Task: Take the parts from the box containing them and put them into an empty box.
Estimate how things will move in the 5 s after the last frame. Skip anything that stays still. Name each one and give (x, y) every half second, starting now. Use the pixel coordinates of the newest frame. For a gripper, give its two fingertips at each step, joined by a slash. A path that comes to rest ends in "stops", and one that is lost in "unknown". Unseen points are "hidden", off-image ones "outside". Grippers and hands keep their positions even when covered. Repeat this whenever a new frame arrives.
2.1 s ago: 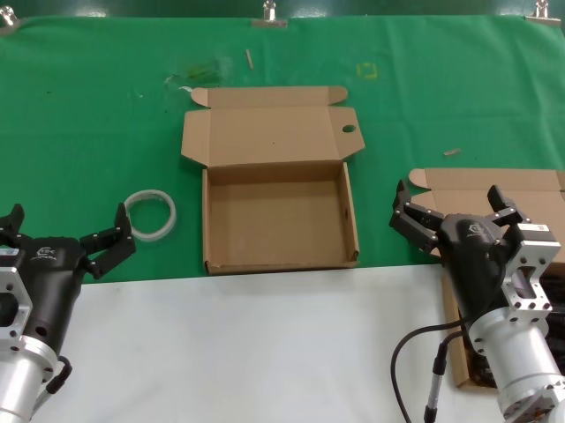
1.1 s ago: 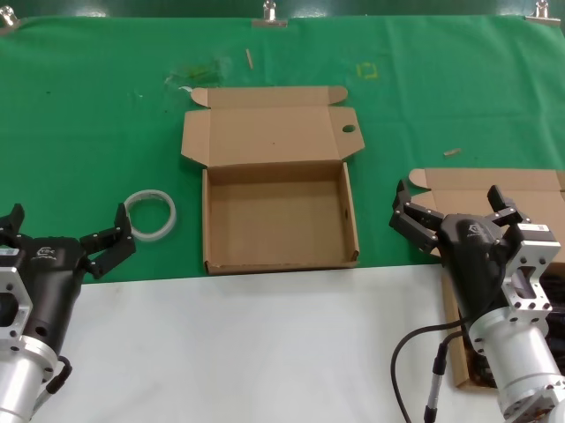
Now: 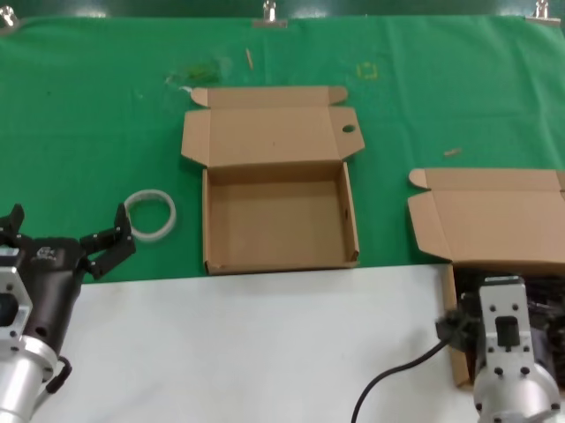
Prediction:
bundled black power cord: (521, 307) (521, 307) (521, 307) (521, 307) (520, 306) (519, 305) (519, 298) (522, 282) (510, 257) (435, 196) (344, 176)
robot's right gripper: (460, 305)/(561, 300) (527, 344)/outside (550, 339)/outside (542, 326)/outside (534, 326)/outside (529, 322)/outside (528, 318)/outside (535, 312)/(552, 297) (531, 274)/(540, 265) (445, 209)/(452, 200) (344, 188)/(350, 179)

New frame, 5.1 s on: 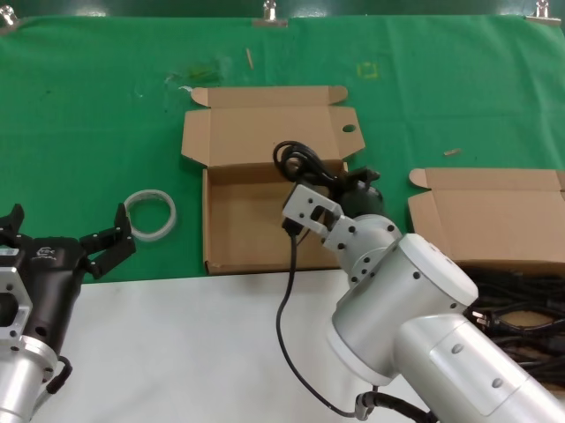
bundled black power cord: (325, 174) (288, 178) (289, 182) (292, 204) (296, 216) stops
robot's right gripper: (333, 188)/(338, 179) (295, 191)/(300, 182) (293, 197)/(299, 189) (291, 202)/(302, 185) (285, 211)/(308, 178) (280, 222)/(319, 168) (284, 205)/(348, 154) (304, 183)/(384, 150) (335, 171)/(423, 155) (371, 171)/(460, 168) (402, 183)/(489, 188)

